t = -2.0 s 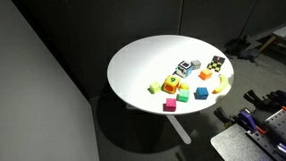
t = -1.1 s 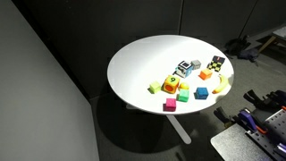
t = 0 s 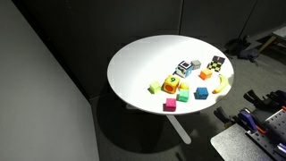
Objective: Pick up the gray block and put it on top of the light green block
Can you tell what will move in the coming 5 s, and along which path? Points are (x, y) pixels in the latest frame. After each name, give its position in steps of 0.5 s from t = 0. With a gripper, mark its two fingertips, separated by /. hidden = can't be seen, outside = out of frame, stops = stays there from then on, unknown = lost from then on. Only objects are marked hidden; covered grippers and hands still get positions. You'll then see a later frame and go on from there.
gripper: outside outside outside outside (280, 12)/(270, 19) (257, 19)/(248, 27) (236, 21)/(228, 27) (226, 24)/(220, 28) (226, 24)/(219, 28) (225, 25)/(218, 29) (216, 28)/(209, 33)

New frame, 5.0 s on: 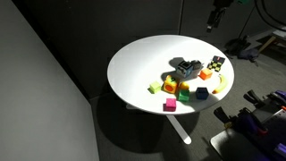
gripper: (216, 28)/(209, 33) (219, 32)/(209, 36) (219, 37)/(208, 42) (216, 42)/(206, 46) (216, 46)/(206, 51) (214, 51)/(204, 56) (209, 52)/(200, 57) (204, 55)/(194, 59) (203, 56)/(192, 60) stops

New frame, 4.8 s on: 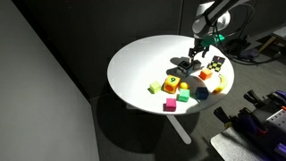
gray block: (196, 65) (196, 65) (196, 65) (196, 65) (195, 65) (197, 62) (199, 59) (201, 56) (205, 56) stops
gripper: (203, 57)/(193, 61) (203, 58)/(193, 61) (203, 59)/(193, 62) (201, 60)/(191, 64) (198, 62)/(192, 65) (198, 61)/(192, 63) (199, 56)/(193, 58) (203, 54)/(198, 56) (208, 53)/(203, 56) stops

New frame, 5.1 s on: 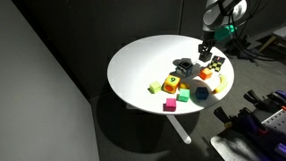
gray block: (205, 56) (202, 57) (196, 56) (190, 56) (185, 58) (184, 60) (183, 60) (179, 63) (173, 66) (169, 68) (167, 72)
gripper: (208, 54)/(203, 57) (205, 54)/(200, 57) (198, 53)/(193, 56) (192, 53)/(187, 56) (188, 55)/(182, 58) (187, 56)/(181, 59) (187, 57)/(181, 60) (182, 59)/(176, 63) (176, 63)/(170, 67) (172, 65)/(166, 69) (169, 68)/(164, 72)

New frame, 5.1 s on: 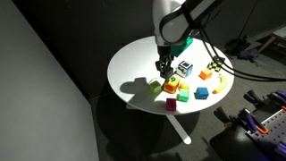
gray block: (167, 72) (165, 77) (160, 77) (158, 78) (157, 79) (157, 80) stops
gripper: (169, 68)/(164, 73) (168, 73)/(162, 78) (163, 73)/(157, 78) (160, 74)/(155, 78) (160, 75)/(154, 79) (160, 75)/(154, 80) (160, 76)/(154, 81) (162, 74)/(152, 81) (161, 72)/(151, 80) (160, 68)/(150, 75) (164, 63)/(153, 70)

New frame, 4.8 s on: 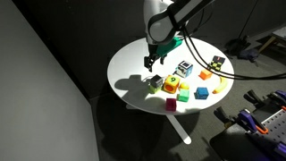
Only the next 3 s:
gripper: (162, 64)/(151, 71) (167, 61)/(157, 68) (175, 60)/(165, 68) (184, 60)/(174, 68) (192, 54)/(181, 62) (197, 43)/(184, 51) (202, 35)/(188, 43)

